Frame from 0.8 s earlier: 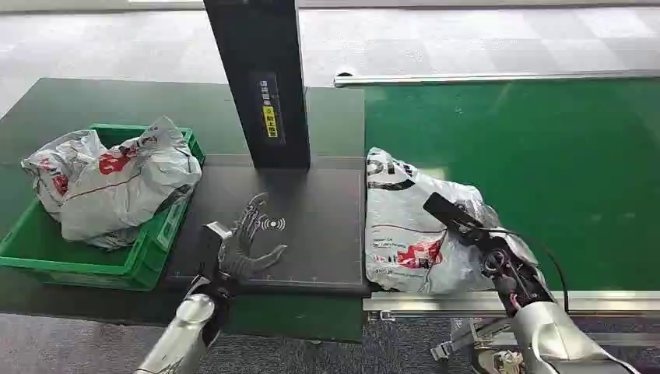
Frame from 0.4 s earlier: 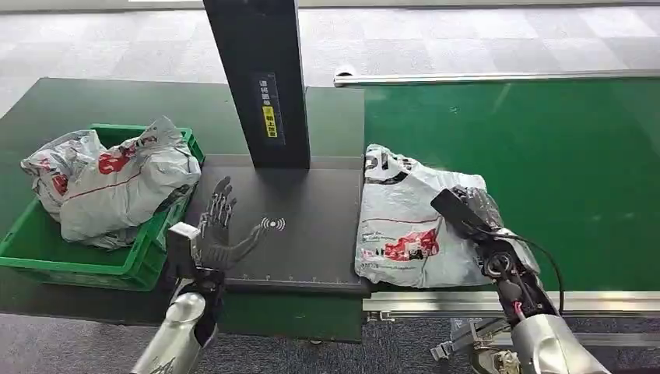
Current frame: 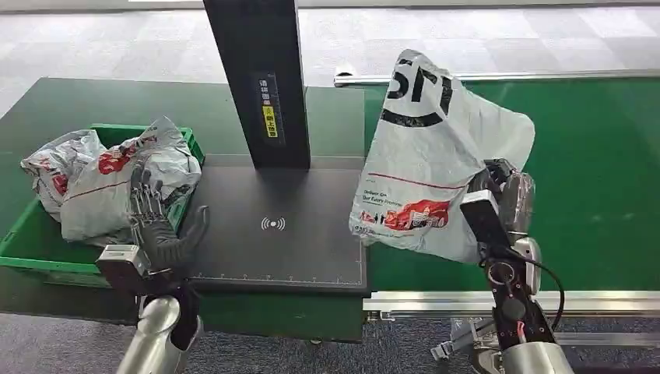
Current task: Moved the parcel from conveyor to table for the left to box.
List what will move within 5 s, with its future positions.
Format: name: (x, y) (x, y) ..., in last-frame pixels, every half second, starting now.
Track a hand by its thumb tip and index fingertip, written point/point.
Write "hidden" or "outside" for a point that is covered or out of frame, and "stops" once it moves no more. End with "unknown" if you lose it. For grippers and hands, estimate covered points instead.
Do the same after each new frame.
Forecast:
white plastic parcel with red and black print: (438, 162) (418, 145) (368, 191) (328, 227) (319, 230) (305, 246) (301, 251) stops
left robot hand: (204, 207)/(139, 163) (168, 192)/(74, 149) (180, 184)/(93, 140) (191, 178)/(109, 132) (199, 180)/(122, 131) (216, 183)/(145, 133) (219, 184)/(150, 135) (215, 187)/(147, 137) (209, 199)/(143, 151) (198, 210)/(133, 162) (191, 212)/(126, 165)
right robot hand: (482, 180)/(490, 162) (450, 180)/(456, 164) (396, 194)/(397, 180) (351, 205)/(348, 193) (340, 209)/(337, 197) (316, 226)/(315, 197) (306, 221)/(317, 155) (318, 214)/(344, 145) (362, 218)/(394, 147) (414, 237)/(447, 172) (428, 247)/(462, 184)

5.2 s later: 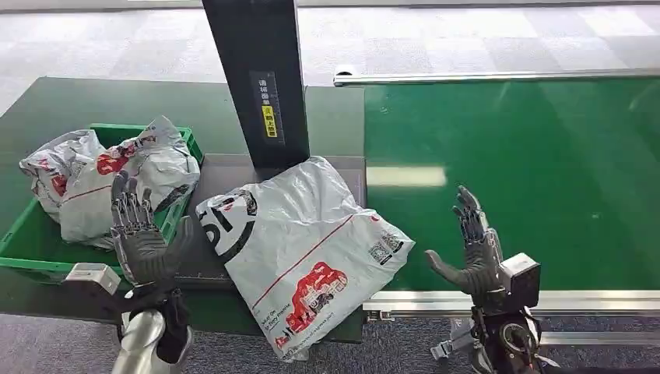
white plastic parcel with red and black print: (301, 251) (306, 252) (321, 250) (313, 240) (306, 229) (299, 219) (220, 181) (129, 148) (121, 155) (114, 163) (106, 170)
left robot hand: (187, 217)/(122, 172) (283, 270)/(265, 211) (292, 255)/(296, 208) (278, 245)/(275, 207) (264, 234)/(254, 206) (251, 223)/(233, 206) (159, 215)/(104, 200) (101, 181)/(68, 168) (94, 181)/(64, 169) (87, 181)/(60, 169) (79, 182)/(57, 169)
right robot hand: (427, 252)/(460, 191) (441, 240)/(471, 206) (475, 238)/(482, 216) (476, 242)/(481, 219) (477, 247)/(481, 221) (477, 251)/(481, 224) (483, 250)/(490, 224) (483, 256)/(488, 230) (482, 253)/(487, 227) (481, 249)/(487, 224) (480, 246)/(487, 221)

